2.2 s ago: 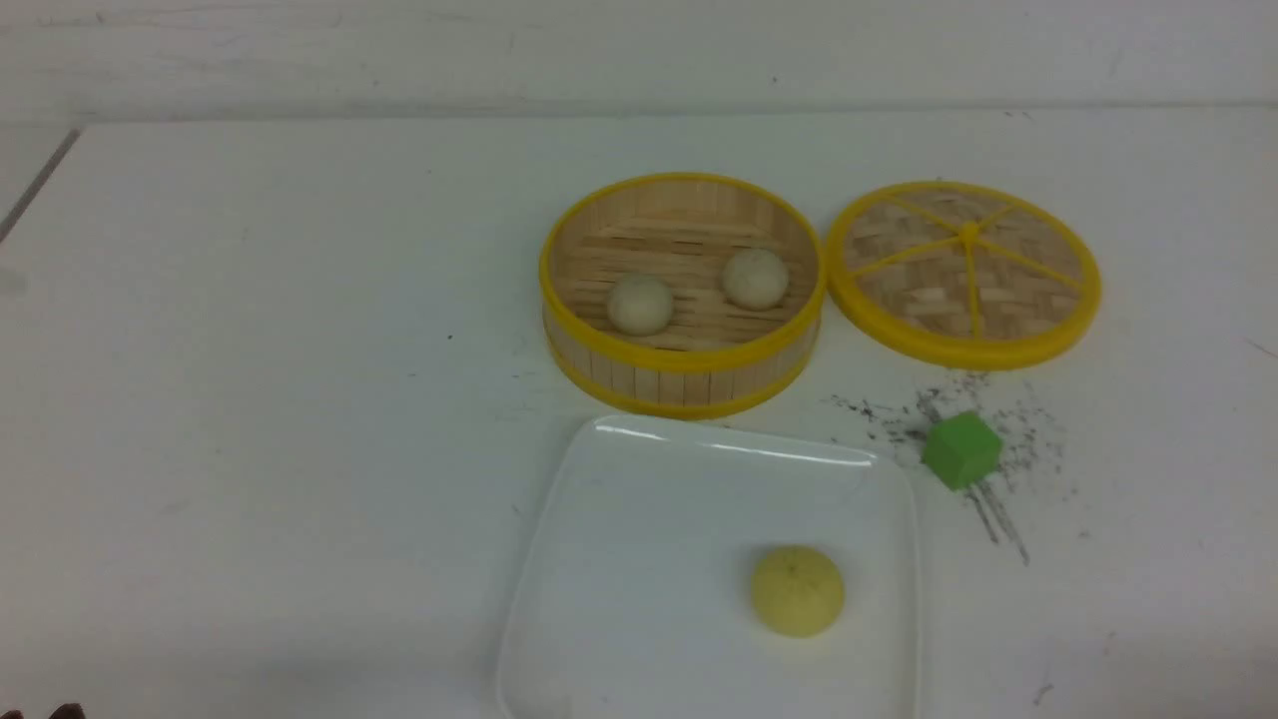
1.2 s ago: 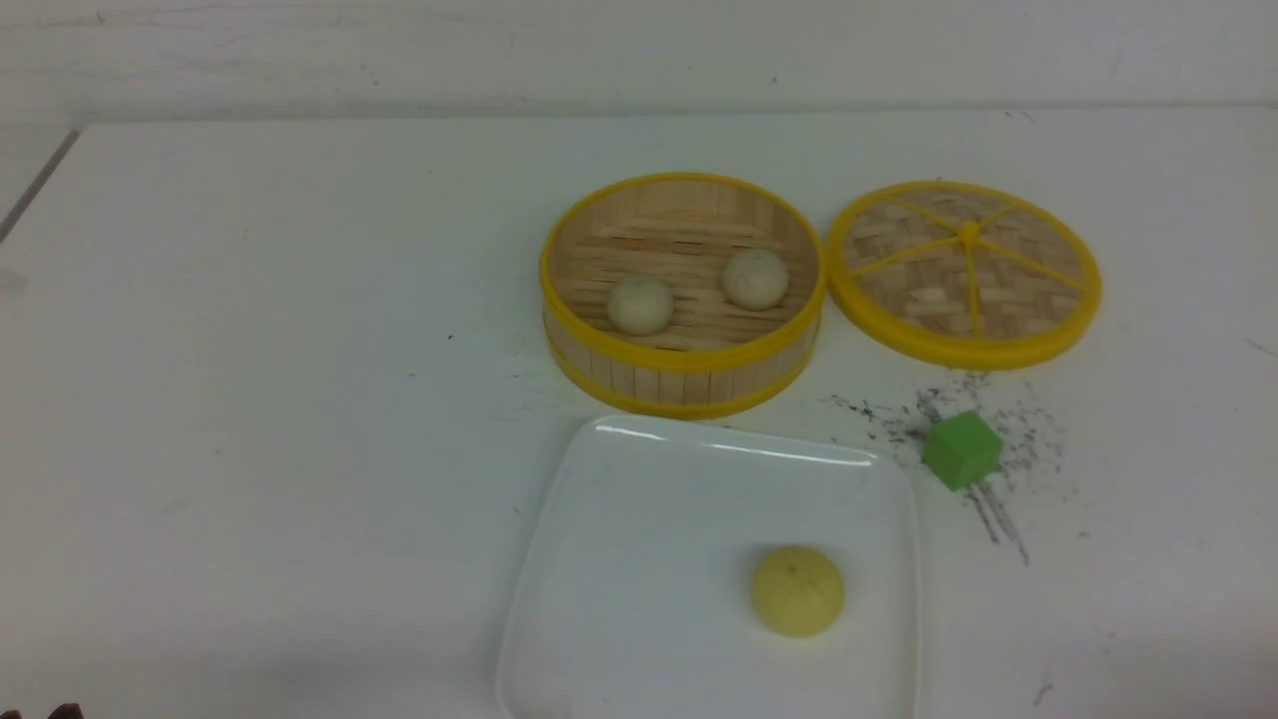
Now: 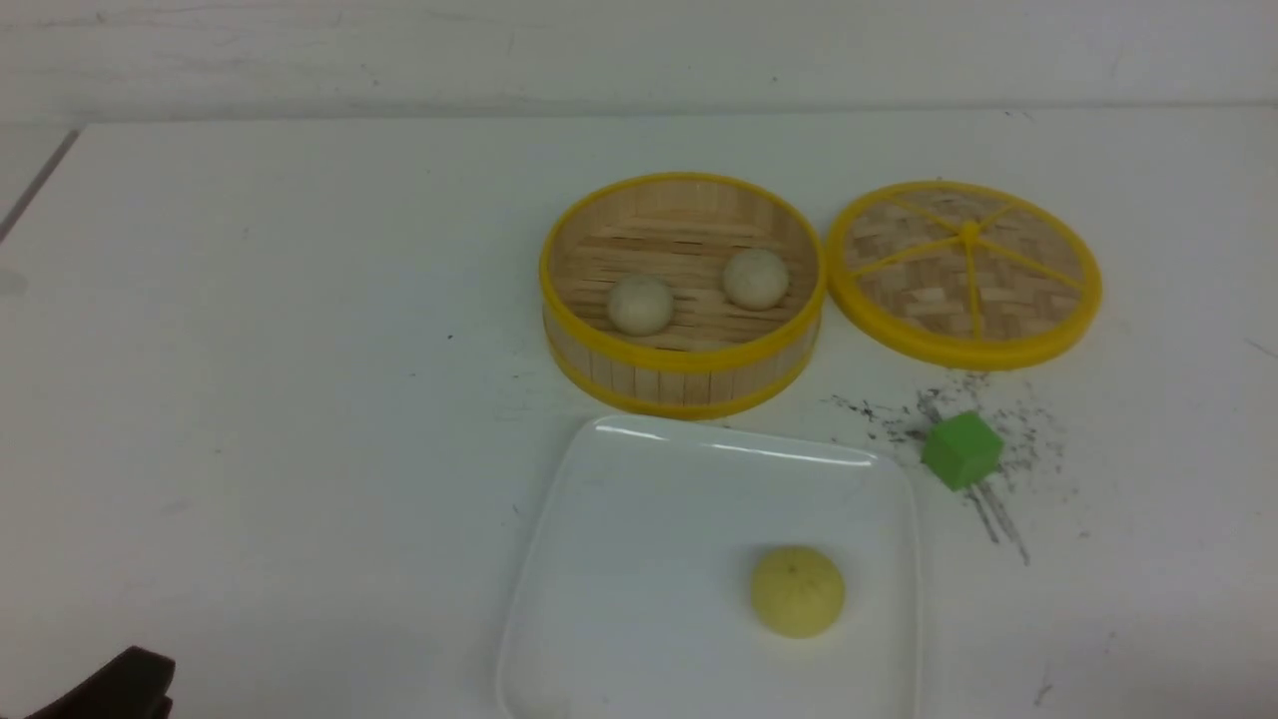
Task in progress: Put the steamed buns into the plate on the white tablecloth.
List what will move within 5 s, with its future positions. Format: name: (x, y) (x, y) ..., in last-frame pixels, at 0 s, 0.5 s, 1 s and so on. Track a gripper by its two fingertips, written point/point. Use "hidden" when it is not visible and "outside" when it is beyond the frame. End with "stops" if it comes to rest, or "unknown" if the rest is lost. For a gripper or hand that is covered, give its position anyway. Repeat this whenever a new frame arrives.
white steamed bun: (755, 278) (755, 278) (755, 278) (755, 278) (756, 278) (759, 278) (799, 287) (831, 474) (828, 502) stops
robot's left gripper: (136, 698)/(139, 664) (32, 574)/(37, 556) outside (244, 700)/(246, 699) (240, 704)/(249, 700) (233, 707)/(248, 700) (223, 702)/(241, 694) (214, 681)/(235, 672) (201, 654)/(239, 638) (340, 388)/(397, 369) (619, 298)/(668, 292)
robot's right gripper: outside outside (1187, 635)/(1191, 636) (835, 360)/(866, 357) (744, 255)/(790, 239) (759, 270)/(763, 268) (784, 176)/(789, 175) (826, 476)/(839, 471) (799, 487)/(864, 464) (1079, 325)/(1084, 322) outside

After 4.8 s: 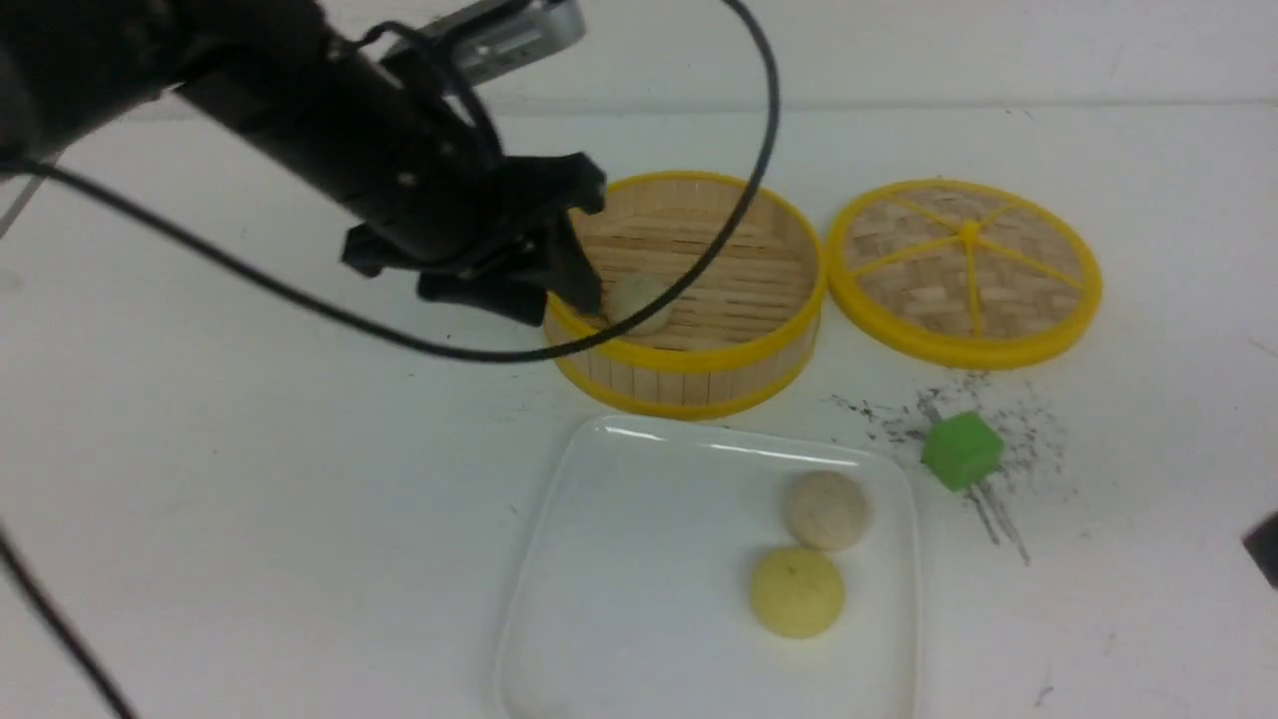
white steamed bun: (639, 304) (639, 304) (639, 304) (639, 308) (697, 188) (748, 420) (698, 534) stops
robot's left gripper: (555, 303)/(606, 292) (627, 265)/(672, 265) (622, 272)/(667, 270) (624, 307)/(656, 306) (703, 180)/(707, 179) (746, 445)/(753, 447) (678, 501)/(733, 523) (689, 334)/(760, 355) (717, 294)/(717, 295) (712, 291)/(713, 291) (706, 286)/(709, 287)
robot's right gripper: (1259, 563)/(1259, 563) outside outside outside outside outside outside outside outside outside outside

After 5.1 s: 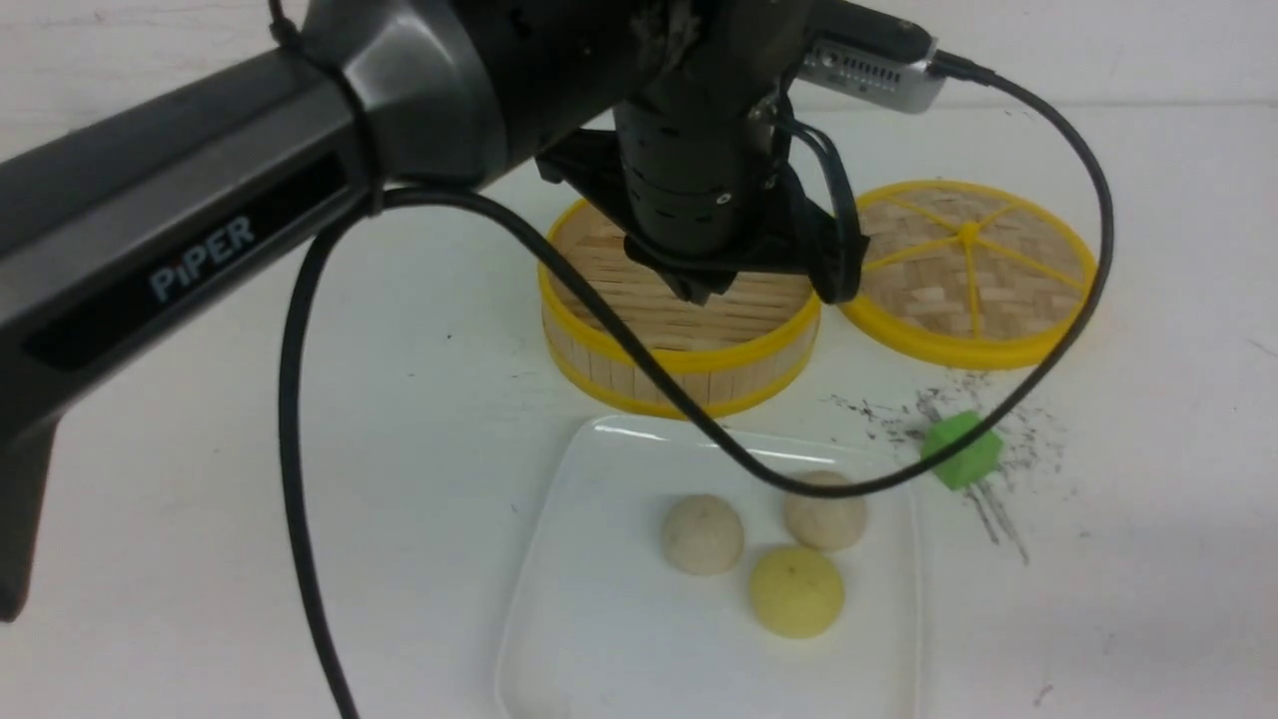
robot's left gripper: (699, 279)/(702, 280) (607, 82)/(612, 84) outside (315, 413)/(319, 414) (373, 519)/(380, 522) (220, 568)/(229, 572) (37, 671)/(50, 670) outside outside outside outside

